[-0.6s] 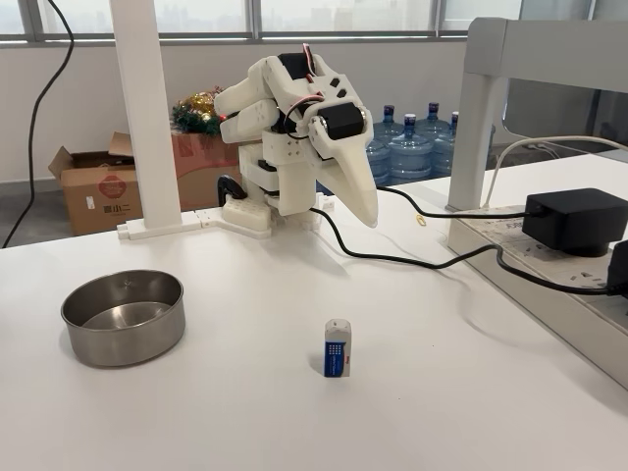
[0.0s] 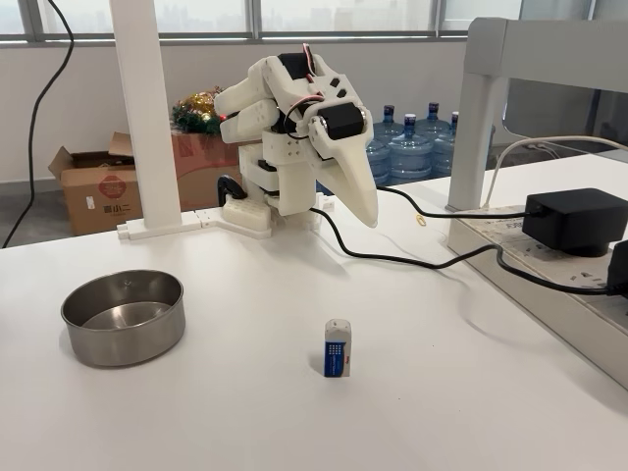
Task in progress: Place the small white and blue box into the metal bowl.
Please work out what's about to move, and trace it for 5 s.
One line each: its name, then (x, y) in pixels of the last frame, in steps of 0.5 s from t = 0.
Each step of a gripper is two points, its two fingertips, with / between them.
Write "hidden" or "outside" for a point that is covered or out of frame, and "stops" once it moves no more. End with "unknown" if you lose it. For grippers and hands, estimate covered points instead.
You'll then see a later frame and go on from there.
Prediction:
gripper: (374, 226)/(375, 226) (374, 226)/(375, 226) (374, 226)/(375, 226) (374, 226)/(375, 226) (374, 226)/(375, 226) (353, 223)/(353, 223) (333, 207)/(332, 207) (312, 233)/(311, 234) (313, 249)/(312, 249) (313, 265)/(258, 272) (322, 304)/(264, 311)

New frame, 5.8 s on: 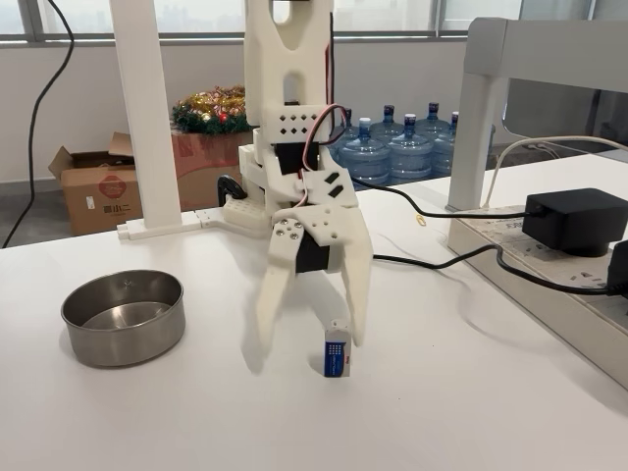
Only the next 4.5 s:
small white and blue box: (338, 348) (337, 348) (337, 348) (291, 325) (216, 286) (140, 246) (157, 303) (140, 315) stops
gripper: (359, 339)/(282, 354) (372, 355)/(298, 371) (367, 358)/(315, 369) (352, 359)/(338, 361) (284, 305)/(271, 306) (139, 248)/(129, 247) (122, 254)/(97, 250) (245, 210)/(192, 192) (384, 145)/(384, 144) (420, 184)/(420, 183)

